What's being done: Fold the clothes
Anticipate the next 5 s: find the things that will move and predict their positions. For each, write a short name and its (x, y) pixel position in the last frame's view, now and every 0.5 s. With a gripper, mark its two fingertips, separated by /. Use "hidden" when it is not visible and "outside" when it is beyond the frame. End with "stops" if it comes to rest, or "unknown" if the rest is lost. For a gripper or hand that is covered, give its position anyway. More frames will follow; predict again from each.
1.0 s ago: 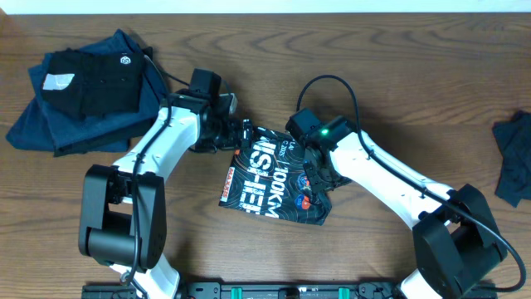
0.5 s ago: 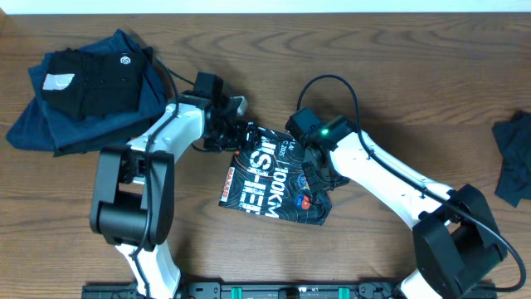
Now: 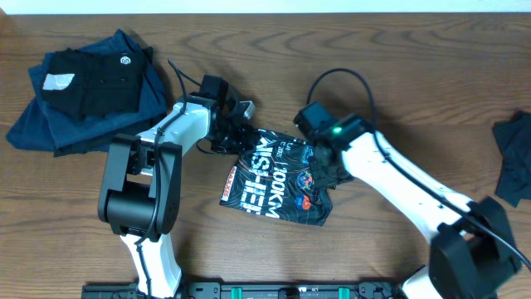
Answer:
black printed jersey: (277, 177) (217, 142) (179, 97) (140, 79) (100, 68) (96, 70) (93, 73) stops
robot's left gripper: (254, 151)/(255, 151) (198, 118)/(199, 118) (146, 62)/(147, 62) (97, 29)/(98, 29) (28, 47)/(29, 47) outside/(42, 51) (140, 52)/(180, 50) (175, 130)/(215, 129) (147, 124)/(195, 125) (130, 158)/(182, 159) (132, 171)/(183, 171)
robot's right gripper: (330, 178)/(336, 176) (357, 159)/(364, 158) (361, 160)/(369, 160) (363, 162)/(370, 162) (363, 164)/(371, 164) (360, 162)/(373, 162) (328, 120)/(371, 121) (395, 106)/(435, 118) (415, 125)/(460, 139) (424, 173)/(471, 190) (420, 193)/(467, 209)

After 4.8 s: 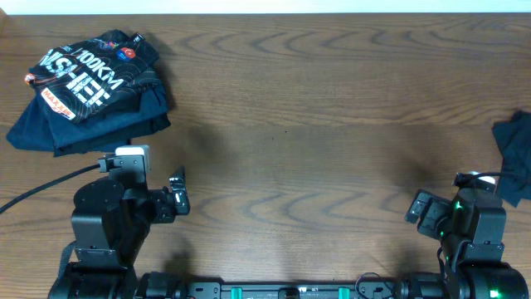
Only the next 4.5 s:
robot's left gripper: (132, 169)/(183, 169) (132, 172)/(183, 172) (132, 172)/(183, 172) (133, 172)/(183, 172) (133, 172)/(183, 172) (127, 188)/(177, 186) (135, 166)/(181, 163) (139, 170)/(184, 169) stops
robot's right gripper: (420, 190)/(467, 207) (423, 193)/(470, 210) (410, 164)/(459, 168) (396, 166)/(442, 167) stops

